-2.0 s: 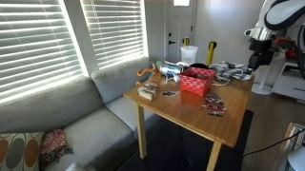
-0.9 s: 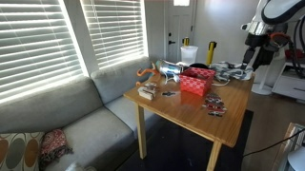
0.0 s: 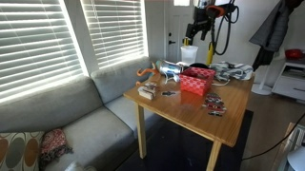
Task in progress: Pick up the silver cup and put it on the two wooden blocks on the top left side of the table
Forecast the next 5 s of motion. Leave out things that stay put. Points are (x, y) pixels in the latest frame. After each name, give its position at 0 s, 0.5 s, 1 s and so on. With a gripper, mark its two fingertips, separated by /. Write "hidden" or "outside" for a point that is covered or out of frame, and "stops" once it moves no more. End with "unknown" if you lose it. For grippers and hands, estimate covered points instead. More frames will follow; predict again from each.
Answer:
silver cup: (170, 69) (170, 69) (170, 69) (170, 69) (170, 69) (170, 69) (172, 70) (172, 70) (172, 69) (172, 67) (168, 62)
gripper: (202, 40)/(191, 45) (186, 43)/(175, 50) (186, 42)/(174, 49) (179, 48)/(167, 54) (172, 52)/(159, 58) (172, 58)/(159, 63) (177, 59)/(165, 66) (178, 57)/(167, 65) (176, 59)/(168, 65) (171, 59)/(169, 60) (169, 54)/(169, 54)

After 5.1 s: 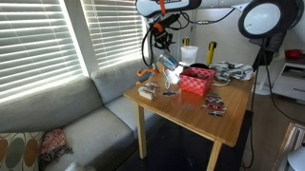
silver cup: (168, 61) (156, 41) (147, 29) (144, 23) (147, 21) (148, 27) (147, 35) (147, 44) (146, 53) (145, 62) (144, 70)
gripper: (169, 52)/(169, 53) (159, 31)/(158, 31) (150, 18)/(149, 18) (147, 12)/(147, 12) (151, 12)/(150, 11) (150, 14)/(149, 14) (146, 30)/(146, 30) (146, 46)/(146, 46) (146, 46)/(145, 46) (146, 53)/(146, 53) (144, 60)/(144, 60)

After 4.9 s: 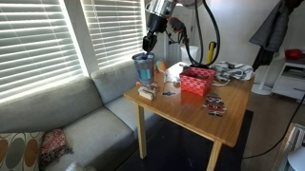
silver cup: (144, 68) (144, 73) (144, 75) (144, 76) (144, 77) (144, 78) (143, 79) (141, 80) (141, 80) stops
gripper: (145, 59)/(144, 59) (144, 63)/(144, 63) (145, 66)/(144, 66) (146, 68)/(146, 68) (145, 69)/(145, 69) (145, 69)/(144, 69) (144, 70)/(144, 70) (146, 68)/(142, 69) (148, 65)/(141, 67) (151, 67)/(144, 68) (154, 66)/(146, 68)

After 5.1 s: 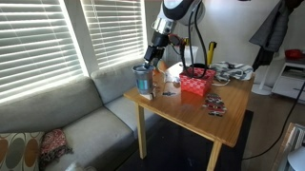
gripper: (154, 66)/(147, 68) (156, 66)/(148, 69) (155, 66)/(147, 68) (155, 65)/(147, 67) (157, 65)/(149, 68) (159, 66)/(151, 68) (158, 66)/(150, 68) (157, 64)/(149, 67) (158, 54)/(149, 55) (180, 38)/(174, 38) (189, 35)/(184, 37)

